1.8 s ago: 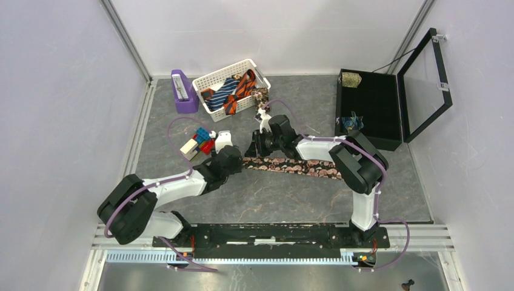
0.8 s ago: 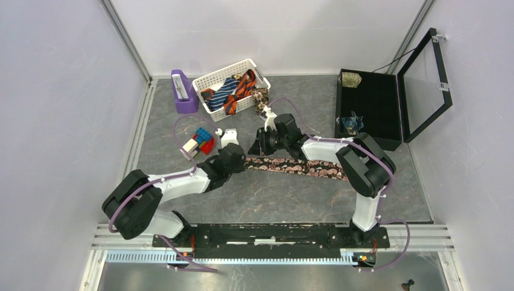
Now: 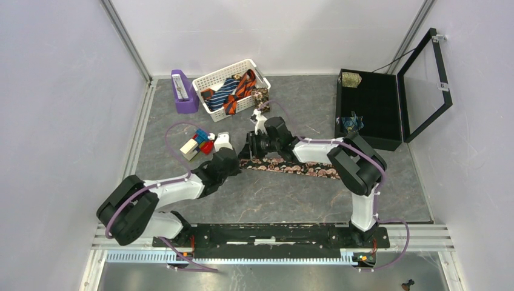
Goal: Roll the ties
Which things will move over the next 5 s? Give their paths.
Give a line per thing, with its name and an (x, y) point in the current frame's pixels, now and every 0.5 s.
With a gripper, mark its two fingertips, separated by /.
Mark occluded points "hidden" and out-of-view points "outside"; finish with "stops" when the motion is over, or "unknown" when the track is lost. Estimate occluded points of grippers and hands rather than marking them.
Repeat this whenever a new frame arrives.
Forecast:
robot's left gripper: (238, 162)/(238, 162) (238, 162)/(238, 162) (235, 163)/(240, 162) (226, 156)/(228, 155) (226, 170)/(226, 170) (231, 174)/(231, 174) (233, 169)/(233, 169) (234, 167)/(234, 167) (235, 167)/(235, 167) (235, 167)/(235, 167) (230, 167)/(235, 166)

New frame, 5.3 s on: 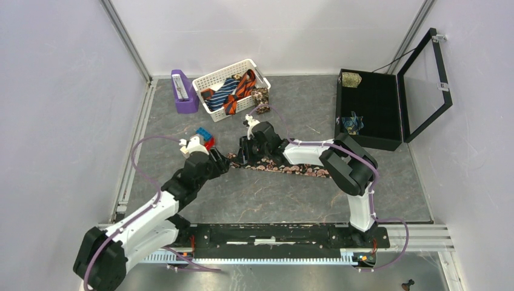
robot's left gripper: (217, 164)/(229, 159) (221, 161)/(232, 157) (223, 161)/(232, 157) (228, 160)/(235, 158) (232, 159)/(236, 158) (232, 160)/(234, 159) (227, 159)/(230, 158) stops
robot's right gripper: (236, 161)/(241, 159) (236, 161)/(241, 160) (236, 162)/(241, 160) (237, 162)/(241, 160) (237, 161)/(241, 160) (236, 162)/(241, 160) (236, 159)/(238, 159) (232, 166)/(234, 165) (226, 166)/(228, 165) (238, 166)/(240, 165) (256, 162)/(259, 161)

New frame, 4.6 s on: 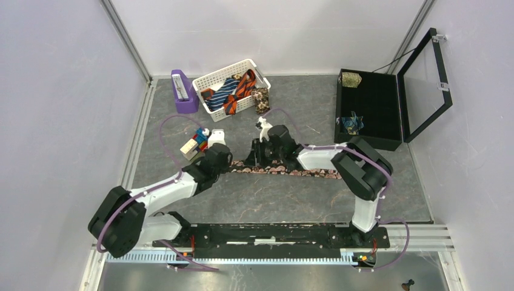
dark floral tie: (287, 168) (294, 169) (302, 169) (307, 170) (308, 170) (306, 170) (302, 170) (297, 170) (293, 170) stops
robot's left gripper: (222, 160)/(225, 160) (226, 160)/(230, 160) (234, 162)/(237, 163) (238, 162)/(247, 165) (244, 163)/(254, 166) (243, 163)/(253, 166) (242, 158)/(255, 160) (217, 159)/(232, 158) (223, 166)/(236, 164) (226, 165)/(237, 163) (228, 167)/(239, 165)
robot's right gripper: (245, 163)/(247, 162) (259, 160)/(262, 160) (271, 150)/(274, 150) (274, 147)/(277, 147) (274, 147)/(277, 146) (274, 147)/(278, 147) (272, 149)/(276, 148) (251, 168)/(256, 166) (245, 165)/(252, 163) stops

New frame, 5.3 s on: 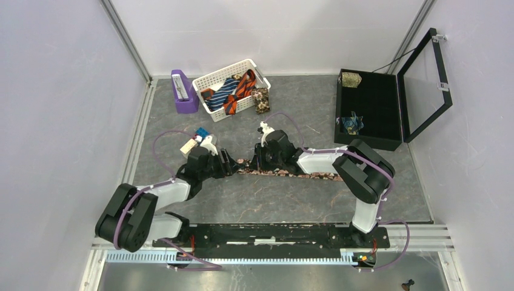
dark floral tie: (292, 170) (292, 170) (292, 170) (292, 171) (292, 172) (289, 172) (286, 172) (288, 172) (289, 172) (297, 172) (303, 172)
robot's left gripper: (230, 167)/(241, 165) (235, 166)/(244, 165) (240, 166)/(245, 165) (241, 166)/(242, 166) (239, 168)/(241, 168) (238, 169)/(240, 169) (232, 167)/(234, 167) (231, 166)/(233, 167) (234, 165)/(235, 166) (240, 165)/(241, 165) (246, 167)/(248, 168)
robot's right gripper: (250, 167)/(251, 166) (250, 167)/(252, 166) (250, 167)/(251, 166) (250, 166)/(256, 165) (252, 161)/(255, 160) (247, 171)/(249, 171) (237, 170)/(239, 169) (242, 167)/(245, 167) (262, 156)/(265, 155) (280, 148)/(284, 148) (293, 143)/(297, 143)

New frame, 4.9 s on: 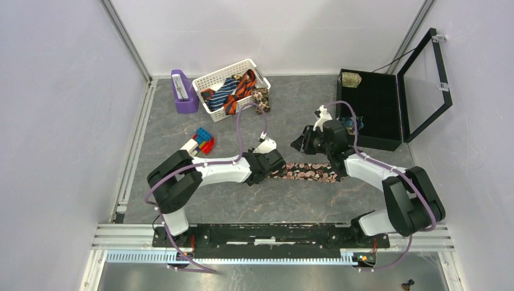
dark floral tie: (303, 172) (305, 172) (305, 172) (295, 173) (291, 173) stops
robot's left gripper: (244, 166)/(246, 167) (246, 166)/(252, 169) (250, 167)/(259, 172) (250, 161)/(262, 165) (226, 165)/(242, 165) (230, 168)/(242, 166) (233, 168)/(244, 166) (236, 169)/(246, 167) stops
robot's right gripper: (291, 144)/(295, 144) (294, 142)/(298, 142) (295, 143)/(298, 144) (290, 147)/(295, 147) (264, 164)/(270, 163) (253, 169)/(258, 168) stops

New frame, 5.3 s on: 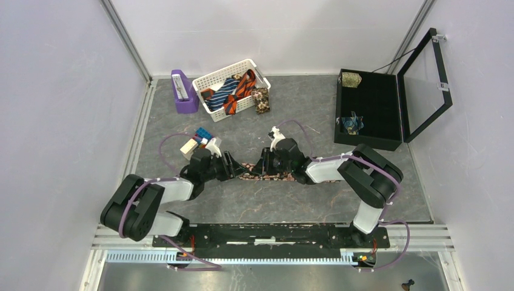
robot's left gripper: (239, 171)/(247, 169) (242, 174)/(247, 172) (244, 173)/(247, 172) (237, 171)/(241, 170) (239, 170)/(244, 170) (238, 169)/(243, 169) (234, 170)/(239, 170) (236, 168)/(241, 169) (239, 167)/(244, 169) (246, 168)/(250, 171) (248, 168)/(258, 173)
robot's right gripper: (252, 170)/(256, 170) (252, 170)/(255, 170) (252, 170)/(255, 170) (251, 168)/(258, 167) (251, 167)/(254, 166) (247, 172)/(249, 172) (241, 173)/(242, 173) (247, 172)/(248, 172) (267, 164)/(268, 164) (280, 161)/(282, 161) (283, 160)/(285, 160)

